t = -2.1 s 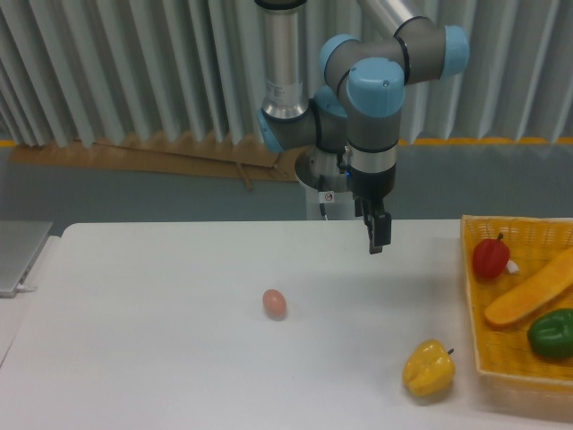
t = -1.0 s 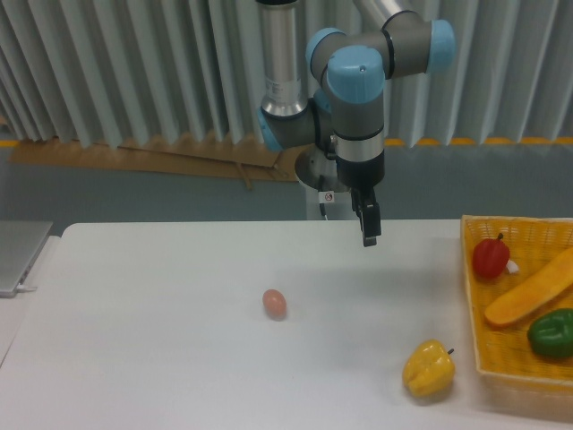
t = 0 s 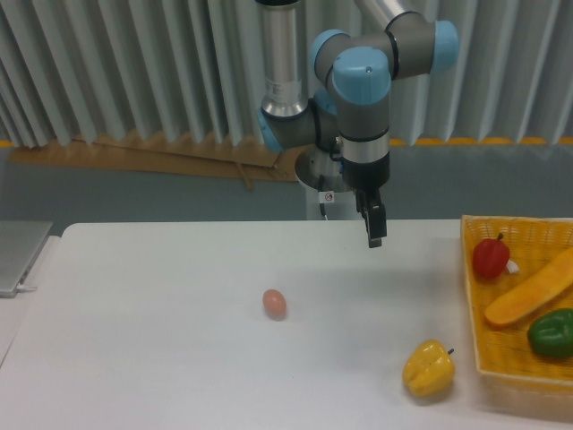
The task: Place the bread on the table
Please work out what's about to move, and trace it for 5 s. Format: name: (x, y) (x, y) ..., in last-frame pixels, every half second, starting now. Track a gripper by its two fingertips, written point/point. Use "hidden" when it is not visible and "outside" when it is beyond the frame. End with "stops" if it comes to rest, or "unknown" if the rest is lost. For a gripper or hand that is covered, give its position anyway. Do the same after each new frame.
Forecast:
gripper: (375, 246)/(364, 213) (391, 246)/(376, 213) (399, 244)/(383, 212) (406, 243)/(388, 211) (464, 238)/(436, 208) (514, 242)/(478, 215) (556, 258)/(515, 234) (551, 287)/(512, 259) (557, 285)/(521, 256) (570, 290)/(536, 259) outside/(544, 271)

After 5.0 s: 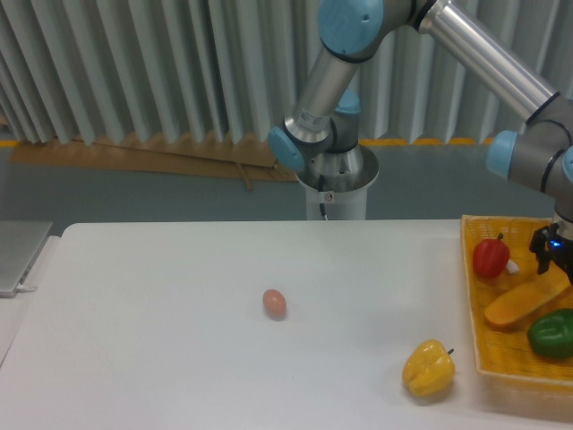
long orange baguette bread: (539, 287) (539, 287) (539, 287) (541, 291) (543, 293) (545, 294) (545, 295) (545, 296) (547, 299) (545, 299) (537, 292)
red bell pepper: (491, 258) (491, 258) (491, 258) (492, 258) (492, 258) (492, 258) (492, 258) (492, 258) (498, 260) (505, 264) (504, 264)
green bell pepper: (555, 334) (555, 334) (555, 334) (556, 335) (556, 335) (555, 336) (554, 338) (553, 339) (554, 342) (555, 347) (554, 347)
gripper: outside/(544, 271) (568, 307)/(535, 276) (558, 306)/(526, 275) (552, 302)/(532, 282) (553, 301)/(535, 284) outside/(540, 276) (571, 314)/(538, 282) (569, 315)/(536, 283) (562, 310)/(543, 293) (560, 308)/(547, 296) (553, 299)/(541, 288)

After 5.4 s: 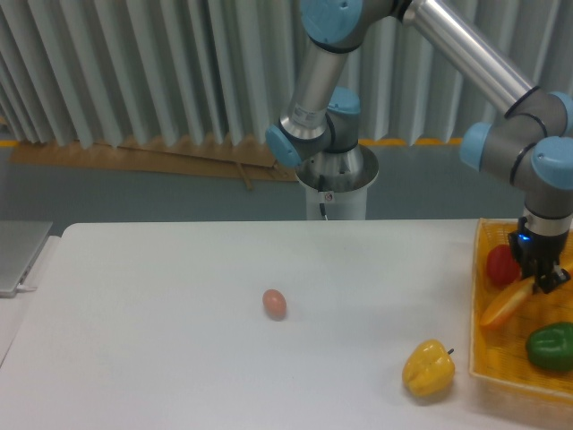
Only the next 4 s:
long orange baguette bread: (530, 286) (509, 279) (504, 258) (451, 254) (398, 251) (345, 247) (315, 271) (322, 294) (329, 317)
yellow woven basket: (548, 313) (535, 315) stops
red bell pepper: (504, 264) (488, 266) stops
green bell pepper: (553, 348) (538, 349) stops
gripper: (539, 292)/(527, 280) (511, 286)/(500, 274) (514, 262)/(503, 251) (492, 252)/(481, 241) (426, 244)/(414, 233) (353, 251)/(342, 240) (321, 279)/(312, 267) (326, 299)/(317, 286) (338, 317)/(329, 305)

